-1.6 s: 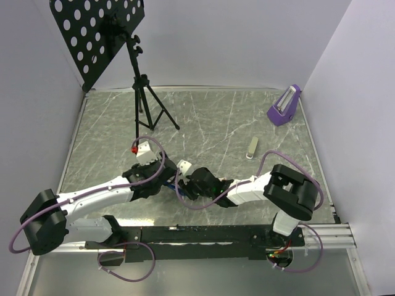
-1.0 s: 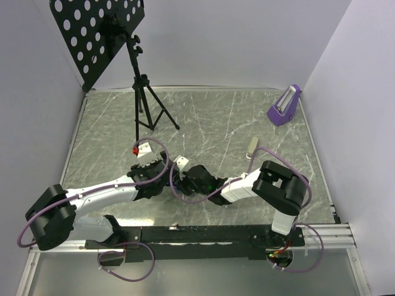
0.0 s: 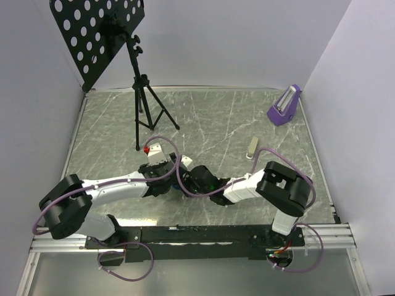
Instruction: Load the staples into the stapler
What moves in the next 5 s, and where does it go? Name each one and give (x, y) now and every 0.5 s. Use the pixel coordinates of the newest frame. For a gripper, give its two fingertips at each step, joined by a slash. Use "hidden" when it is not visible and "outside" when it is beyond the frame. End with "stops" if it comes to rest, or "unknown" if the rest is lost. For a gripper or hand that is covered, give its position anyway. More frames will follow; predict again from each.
blue stapler: (174, 185) (170, 181) (167, 178) (165, 178) (164, 178) (162, 174) (188, 159) (212, 144) (221, 137) (226, 132) (226, 132)
robot's left gripper: (156, 177)/(176, 169) (159, 178)/(179, 172) (139, 158)/(157, 146) (104, 155)/(123, 142) (98, 156)/(118, 143) (95, 154)/(114, 140) (95, 153)/(114, 139) (96, 152)/(114, 138) (96, 152)/(115, 138) (98, 151)/(117, 139) (101, 150)/(121, 140)
robot's right gripper: (178, 187)/(182, 182) (187, 192)/(194, 185) (182, 188)/(189, 180) (169, 184)/(176, 174) (171, 183)/(174, 177) (166, 182)/(169, 177) (177, 171)/(181, 167) (212, 142)/(217, 141) (224, 137)/(235, 137) (244, 146)/(258, 149) (248, 153)/(253, 154)

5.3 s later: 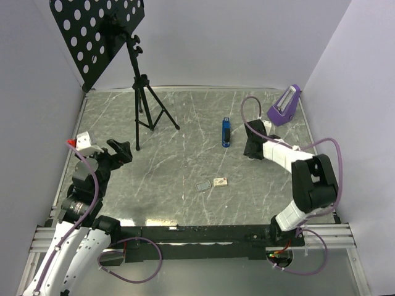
beige stapler: (252, 148) hidden (170, 181) hidden hidden hidden hidden hidden (169, 182) (168, 181) hidden
robot's left gripper: (107, 149)/(128, 142) (112, 147)/(133, 144) (121, 146)/(142, 146) (133, 147)/(153, 150) (151, 153)/(167, 165) (172, 170)/(179, 190) (171, 177)/(175, 196) (175, 175)/(177, 188) (174, 169)/(178, 180) (176, 174)/(178, 180) (177, 164)/(180, 171)
robot's right gripper: (249, 154)/(255, 155) (207, 158)/(213, 154) (176, 186)/(179, 181) (173, 191)/(177, 182) (191, 169)/(205, 154) (217, 162)/(237, 152) (218, 162)/(237, 152) (217, 163)/(236, 153) (215, 164)/(234, 153) (215, 164)/(233, 154) (212, 164)/(230, 153)

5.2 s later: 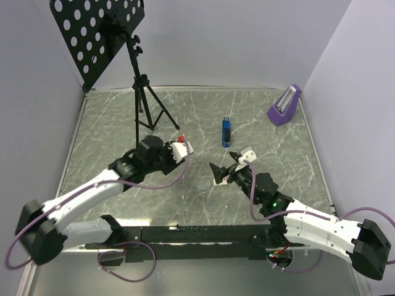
beige stapler: hidden (177, 158) (180, 160) (182, 160) (186, 158) (193, 158) (198, 156) (200, 156) (194, 162) (191, 164) (190, 165)
robot's left gripper: (177, 155)/(181, 162) (178, 153)/(182, 161) (182, 157)/(185, 164) (181, 156)/(184, 164) (179, 154)/(183, 161) (173, 156)/(178, 161) (166, 153)/(169, 154) (154, 145)/(171, 150) (170, 140)/(188, 151) (185, 157)/(193, 168) (187, 163)/(190, 168)
robot's right gripper: (210, 163)/(228, 152) (195, 158)/(210, 149) (187, 158)/(198, 153) (185, 156)/(189, 155) (193, 154)/(193, 154) (217, 148)/(217, 148) (220, 149)/(220, 150) (220, 151)/(221, 151) (211, 158)/(212, 158) (209, 158)/(209, 159) (208, 159)/(208, 159)

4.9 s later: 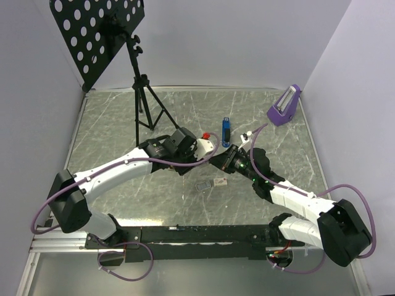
beige stapler: (190, 165) (190, 165) (187, 168) (176, 176) (168, 183) stops
robot's left gripper: (186, 163)/(190, 169) (188, 163)/(190, 168) (189, 168)/(190, 170) (176, 175)/(176, 177) (167, 182)/(167, 184) (165, 186)/(165, 187) (164, 179)/(168, 192) (166, 156)/(177, 176) (126, 142)/(151, 149) (94, 143)/(119, 142) (93, 139)/(119, 137)
robot's right gripper: (208, 159)/(209, 159) (207, 159)/(208, 160) (206, 162)/(206, 162) (201, 161)/(205, 164) (211, 164)/(217, 167) (214, 163)/(220, 166) (215, 163)/(221, 165) (214, 164)/(222, 164) (187, 174)/(194, 163) (170, 188)/(171, 176) (163, 189)/(163, 180)

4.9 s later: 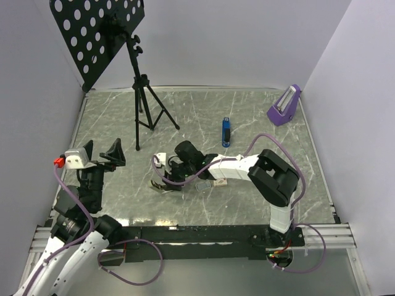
beige stapler: (167, 186) (166, 186) (170, 181) hidden hidden hidden (177, 171) stops
robot's left gripper: (92, 140)/(118, 138) (95, 139)/(121, 138) (97, 139)/(122, 138) (96, 138)/(122, 138) (96, 138)/(122, 138) (98, 138)/(124, 138) (100, 138)/(126, 138) stops
robot's right gripper: (164, 190)/(165, 180) (161, 187)/(162, 185) (166, 179)/(166, 179) (176, 169)/(176, 169) (175, 169)/(178, 168) (172, 167)/(180, 165) (187, 171)/(200, 166) (199, 183)/(210, 179) (199, 183)/(204, 181) (197, 185)/(202, 183) (198, 187)/(202, 186)

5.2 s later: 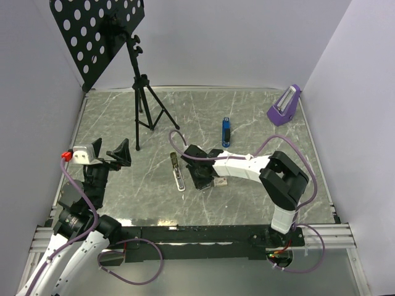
robot's right gripper: (197, 187)/(200, 186) (200, 182)/(202, 181) (198, 183)/(202, 181) (199, 186)/(202, 184) (199, 186)/(202, 185) (199, 187)/(202, 185) (202, 185)/(203, 185) (203, 181)/(203, 181) (204, 184)/(207, 183) (207, 181)/(212, 180) (210, 182)/(215, 181)

